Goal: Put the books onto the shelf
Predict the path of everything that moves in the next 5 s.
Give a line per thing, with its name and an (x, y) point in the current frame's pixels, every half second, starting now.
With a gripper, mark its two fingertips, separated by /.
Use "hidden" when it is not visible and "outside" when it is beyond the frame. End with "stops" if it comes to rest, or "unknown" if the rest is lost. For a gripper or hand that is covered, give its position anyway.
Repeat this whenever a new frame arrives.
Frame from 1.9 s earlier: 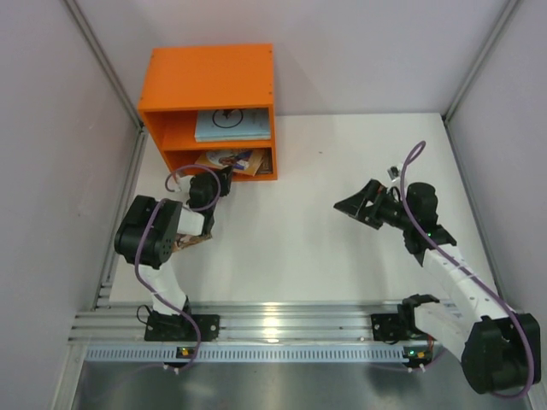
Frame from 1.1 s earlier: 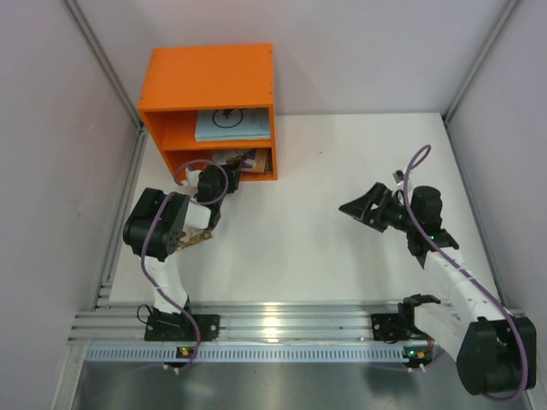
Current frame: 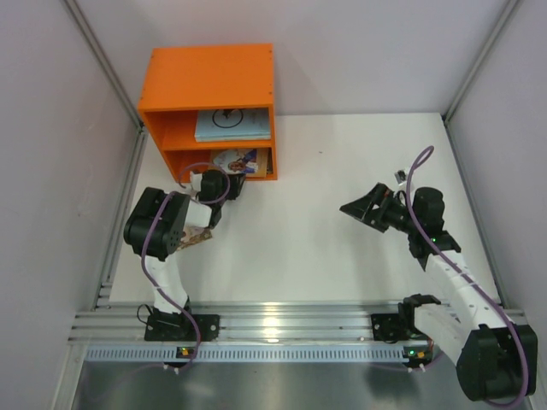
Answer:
robot's left gripper: (243, 176)/(243, 174) (247, 170)/(247, 170) (251, 170)/(251, 170) (254, 173)/(255, 169) (253, 174)/(254, 168) (243, 172)/(243, 172) (243, 179)/(243, 179) (247, 175)/(247, 175) (247, 173)/(247, 173) (248, 173)/(248, 173) (244, 177)/(244, 177)

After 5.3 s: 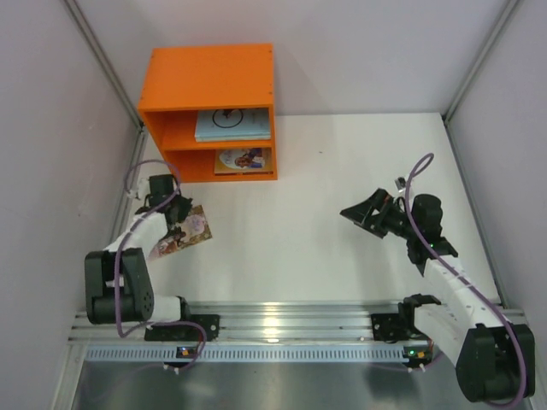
pink and brown picture book: (180, 232) (204, 230) (227, 227) (237, 226) (239, 226) (247, 230) (256, 236) (265, 242) (271, 242) stops
robot's left gripper: (188, 207)/(188, 207) (145, 239)/(145, 239) (193, 244)/(193, 244) (207, 226)/(207, 226) (213, 226)/(213, 226) (228, 225)/(228, 225) (211, 216)/(211, 216) (241, 241)/(241, 241) (249, 247)/(249, 247) stops
robot's right gripper: (341, 212)/(354, 220) (340, 216)/(351, 223) (340, 216)/(352, 224) (327, 218)/(340, 227) (313, 225)/(329, 232) (305, 228)/(323, 234) (304, 225)/(322, 231) (294, 240)/(310, 243) (287, 247)/(294, 249) (285, 247)/(293, 248) (277, 246)/(283, 246)

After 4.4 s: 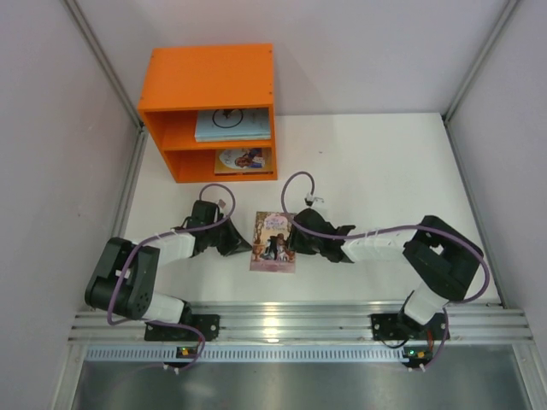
pink and brown picture book: (275, 242) (274, 240) (272, 237) (270, 232) (269, 232) (238, 192) (218, 163) (224, 157) (234, 158) (238, 163) (240, 164)
robot's left gripper: (251, 247)/(251, 247) (252, 247)/(252, 247) (244, 246)/(250, 243) (256, 243)/(261, 239) (259, 236)/(259, 236) (221, 188)/(221, 188) (215, 165)/(215, 165) (225, 155)/(225, 155) (238, 163)/(238, 159) (244, 180)/(244, 170) (247, 185)/(248, 176)
robot's right gripper: (285, 244)/(294, 245) (276, 247)/(285, 248) (280, 242)/(280, 242) (281, 238)/(281, 238) (285, 237)/(298, 237) (304, 226)/(324, 227) (308, 219)/(330, 221) (312, 214)/(334, 217) (313, 214)/(335, 216) (315, 213)/(336, 215) (318, 212)/(338, 214)

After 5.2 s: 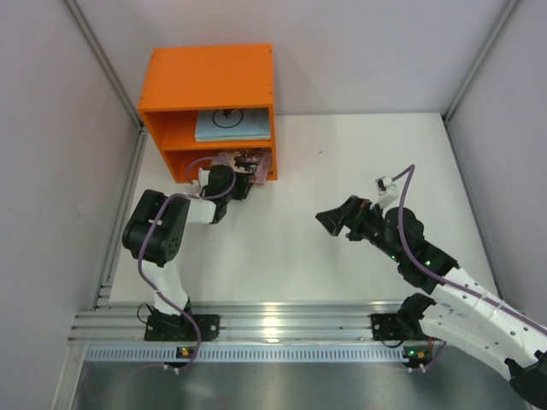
robot's left gripper: (251, 182)/(252, 174) (257, 166)/(258, 160) (256, 179)/(259, 169) (257, 177)/(258, 171) (258, 175)/(260, 170) (244, 180)/(246, 173) (244, 179)/(246, 173) (248, 173)/(249, 170) (249, 172)/(250, 167) (243, 181)/(247, 173) (233, 194)/(251, 181)
robot's right gripper: (318, 214)/(339, 216) (318, 214)/(339, 216) (318, 213)/(339, 216) (318, 213)/(339, 216) (317, 214)/(338, 217) (316, 215)/(337, 218) (316, 215)/(337, 218) (315, 215)/(337, 218) (315, 215)/(337, 218) (315, 216)/(337, 219) (325, 205)/(352, 207)

